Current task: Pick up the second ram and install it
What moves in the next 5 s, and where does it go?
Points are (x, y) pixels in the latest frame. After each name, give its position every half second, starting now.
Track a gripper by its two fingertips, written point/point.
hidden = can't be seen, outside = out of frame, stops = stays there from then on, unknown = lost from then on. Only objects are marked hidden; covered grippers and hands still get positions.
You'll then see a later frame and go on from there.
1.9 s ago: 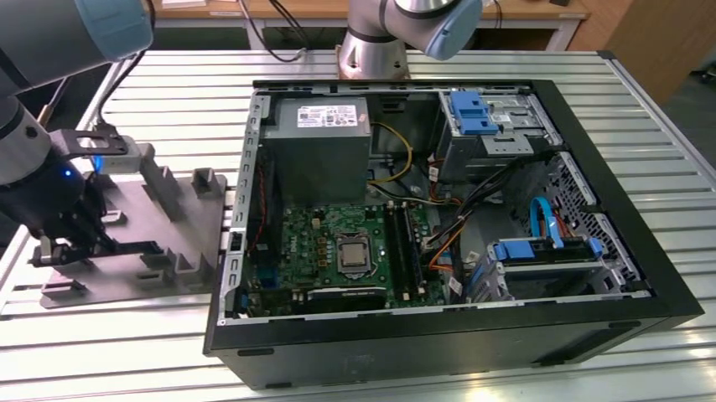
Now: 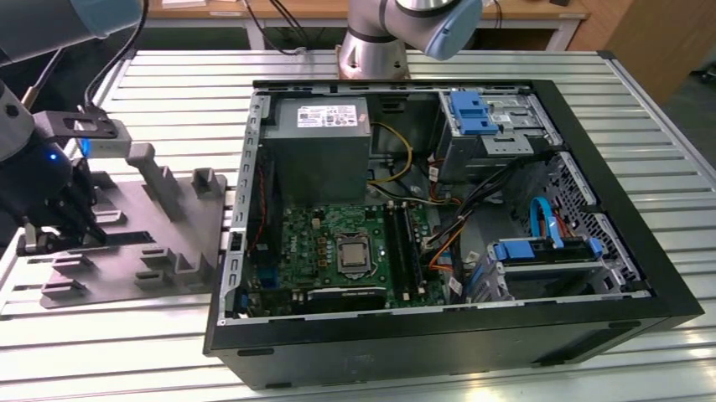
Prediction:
RAM stick: (85, 242) (81, 239) (78, 235) (74, 232) (72, 229) (70, 226) (67, 222) (64, 219) (62, 216) (59, 213) (56, 210)
gripper: (101, 248)/(100, 251) (97, 245)/(96, 247) (94, 242)/(93, 244) (91, 239)/(90, 241) (88, 236)/(87, 239) (86, 233)/(85, 236) (82, 230)/(82, 233) (80, 228)/(79, 230) (77, 225)/(76, 228) (74, 222)/(73, 224) (71, 218)/(70, 221)

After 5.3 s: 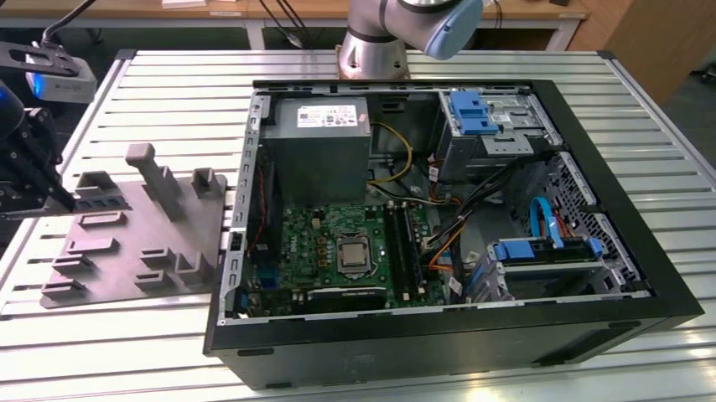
RAM stick: (54, 208) (51, 204) (49, 202) (47, 199) (45, 196) (43, 192) (40, 187) (36, 183) (34, 180) (32, 181) (26, 175)
gripper: (69, 217)/(68, 220) (66, 214)/(65, 217) (64, 212)/(63, 215) (62, 209)/(60, 212) (58, 205)/(57, 208) (55, 201)/(54, 204) (51, 197)/(50, 200) (46, 191)/(44, 194) (43, 192)/(42, 195) (43, 192)/(42, 195) (37, 186)/(35, 189)

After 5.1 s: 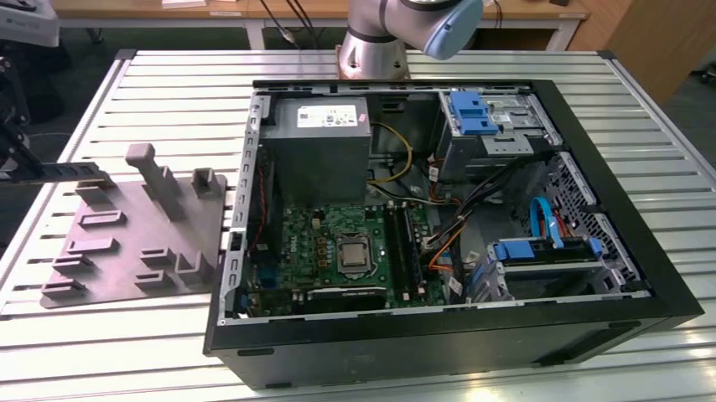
RAM stick: (25, 174) (18, 163) (15, 156) (24, 156) (41, 156) (67, 156) (91, 156) (113, 155) (133, 154) (147, 154) (161, 154)
gripper: (34, 184)/(33, 187) (23, 171)/(21, 175) (22, 170)/(20, 173) (28, 169)/(27, 172) (51, 168)/(50, 172) (76, 168)/(74, 171) (98, 167)/(97, 170) (117, 166)/(116, 169) (135, 165)/(134, 168) (150, 165)/(149, 168) (165, 164)/(164, 167)

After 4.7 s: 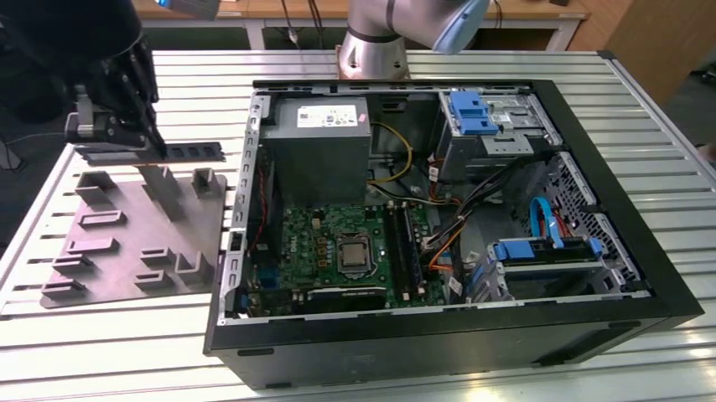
RAM stick: (152, 154) (168, 154) (186, 153) (200, 152) (215, 152) (237, 151) (258, 151) (278, 148) (297, 148) (319, 153) (334, 158)
gripper: (155, 164)/(154, 167) (172, 164)/(171, 167) (190, 163)/(190, 166) (205, 162)/(205, 165) (218, 162)/(218, 165) (239, 161)/(238, 164) (261, 161)/(260, 164) (279, 157)/(279, 160) (299, 156)/(299, 159) (320, 160)/(320, 163) (338, 165)/(338, 168)

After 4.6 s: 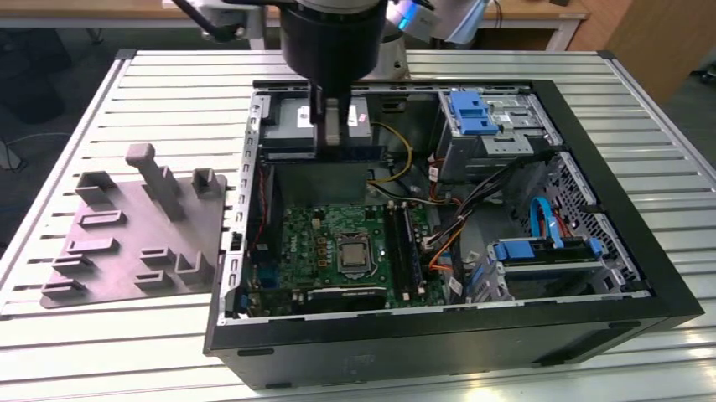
RAM stick: (323, 154) (337, 159) (350, 163) (359, 169) (361, 174) (361, 178) (362, 183) (364, 188) (369, 193) (374, 198) (379, 201)
gripper: (323, 161)/(324, 164) (340, 166)/(340, 169) (349, 170)/(349, 172) (356, 175)/(357, 177) (357, 180)/(358, 182) (357, 184)/(358, 187) (357, 188)/(357, 191) (358, 193)/(358, 195) (364, 197)/(364, 199) (367, 202)/(368, 204) (372, 205)/(373, 208)

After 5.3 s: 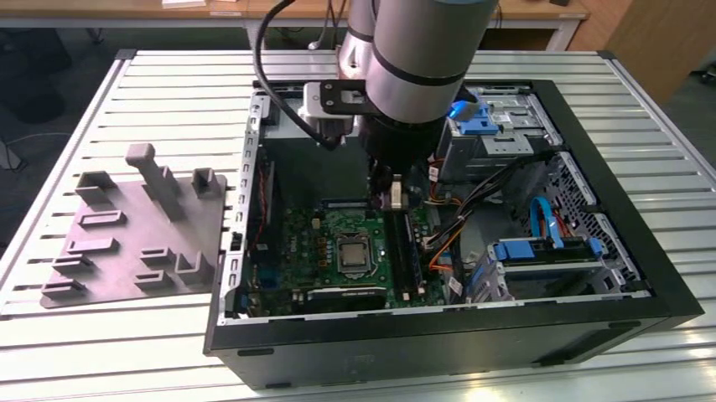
RAM stick: (381, 203) (382, 206) (383, 208) (383, 208) (383, 210) (386, 218) stops
gripper: (374, 207)/(375, 210) (376, 210)/(376, 212) (376, 210)/(376, 212) (376, 210)/(376, 212) (376, 211)/(376, 214) (377, 220)/(377, 223) stops

